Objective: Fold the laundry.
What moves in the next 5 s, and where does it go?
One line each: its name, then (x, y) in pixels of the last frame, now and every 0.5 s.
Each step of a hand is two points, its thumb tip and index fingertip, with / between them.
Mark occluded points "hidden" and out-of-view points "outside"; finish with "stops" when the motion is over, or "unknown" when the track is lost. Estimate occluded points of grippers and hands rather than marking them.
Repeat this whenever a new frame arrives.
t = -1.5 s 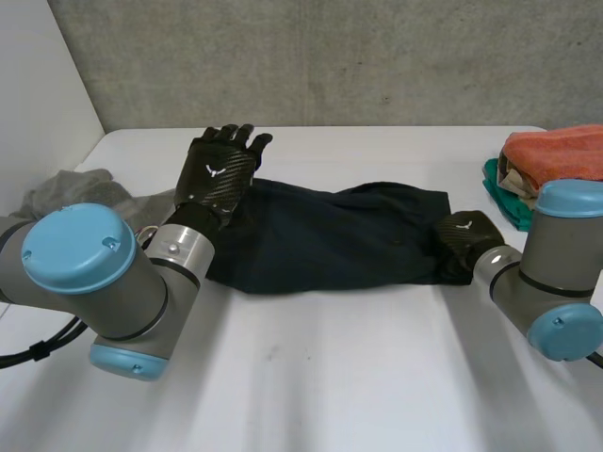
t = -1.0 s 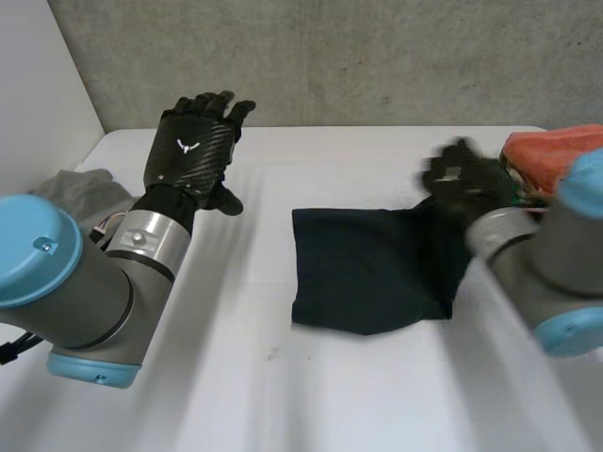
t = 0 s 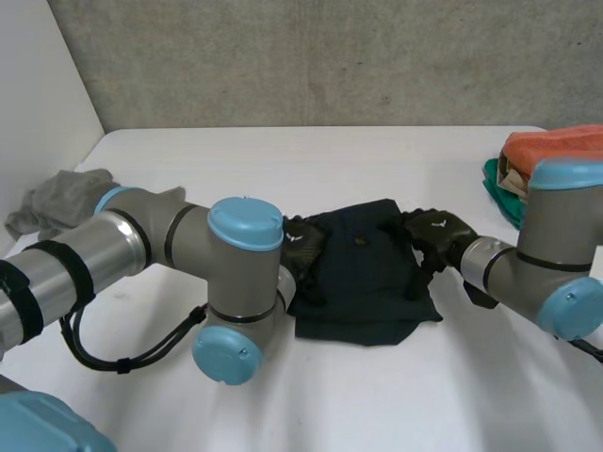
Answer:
dark navy garment: (356, 269) (351, 268) (346, 267) (356, 193) (569, 58) (571, 149) stops
gray towel: (92, 223) (92, 223) (92, 223) (92, 223) (92, 223) (92, 223) (92, 223) (94, 223) (103, 214) (196, 237) (285, 270)
left robot hand: (320, 301)/(325, 232) (346, 281)/(388, 196) (371, 261)/(451, 161) (362, 236)/(440, 135) (359, 186)/(432, 62) (362, 210)/(432, 93) (335, 197)/(403, 74) (136, 137)/(149, 43) (94, 186)/(101, 156) (182, 184)/(197, 131) (239, 219)/(261, 150)
right robot hand: (411, 296)/(381, 226) (395, 310)/(369, 248) (379, 325)/(358, 270) (388, 209)/(372, 171) outside outside outside (521, 167)/(483, 52) (456, 272)/(417, 186) (474, 270)/(443, 183) (471, 278)/(445, 191)

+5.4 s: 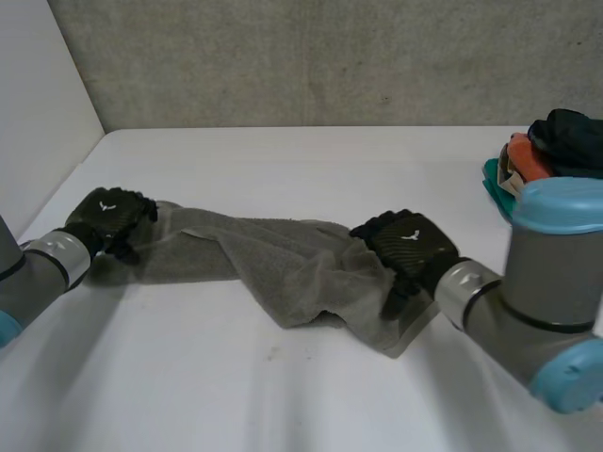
gray towel: (285, 270) (282, 270) (283, 256) (330, 281) (273, 66) (292, 259) (283, 280) (295, 281) (312, 277) (330, 273) (293, 155)
left robot hand: (134, 261)/(154, 217) (107, 281)/(119, 243) (89, 236)/(98, 216) (121, 232)/(128, 217) (113, 55)/(123, 38) (139, 141)/(144, 107) (163, 169)/(172, 140) (158, 181)/(167, 154) (146, 188)/(154, 165) (134, 195)/(140, 175) (128, 128)/(132, 107)
right robot hand: (387, 315)/(352, 234) (377, 302)/(357, 257) (410, 236)/(387, 208) (464, 241)/(441, 218) (491, 77)/(476, 30) (473, 143)/(456, 96) (459, 271)/(432, 207) (469, 283)/(446, 230) (486, 265)/(468, 231) (503, 248)/(490, 232) (486, 134)/(476, 111)

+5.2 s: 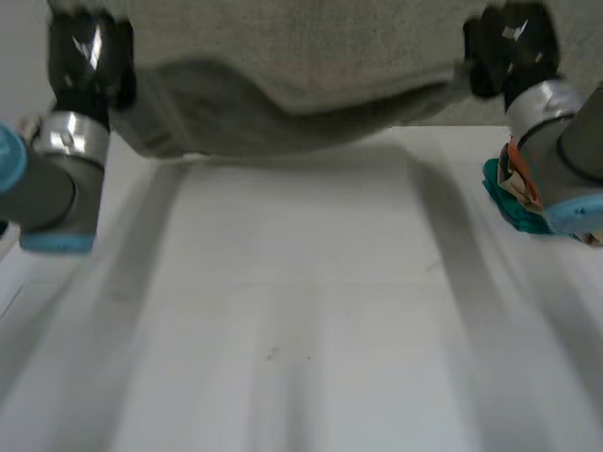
gray towel: (278, 108) (316, 261) (320, 260) (327, 252) (349, 253) (384, 260) (329, 259) (306, 261) (307, 273) (307, 281) (307, 282)
left robot hand: (125, 102)/(129, 79) (134, 352)/(166, 311) (149, 235)/(179, 185) (183, 212)/(208, 144) (194, 214)/(217, 136) (187, 236)/(210, 153) (175, 230)/(194, 140) (205, 239)/(227, 148) (204, 235)/(224, 142) (246, 233)/(261, 133) (269, 307)/(272, 223)
right robot hand: (479, 89)/(470, 62) (492, 320)/(458, 290) (482, 239)/(459, 209) (478, 216)/(459, 156) (516, 225)/(499, 167) (586, 260)/(571, 229) (366, 295)/(322, 262) (355, 300)/(322, 267) (329, 316)/(299, 282) (323, 276)/(291, 198) (360, 289)/(328, 215)

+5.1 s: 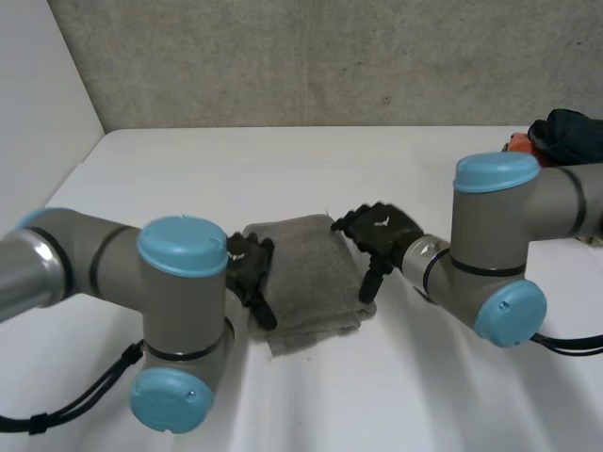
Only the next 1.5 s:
gray towel: (307, 282) (303, 282) (294, 265) (438, 34)
left robot hand: (270, 325)/(269, 245) (331, 236)/(392, 137) (324, 246)/(387, 145) (315, 192)/(376, 80)
right robot hand: (366, 298)/(334, 227) (338, 347)/(291, 272) (321, 293)/(298, 254) (464, 60)/(450, 21)

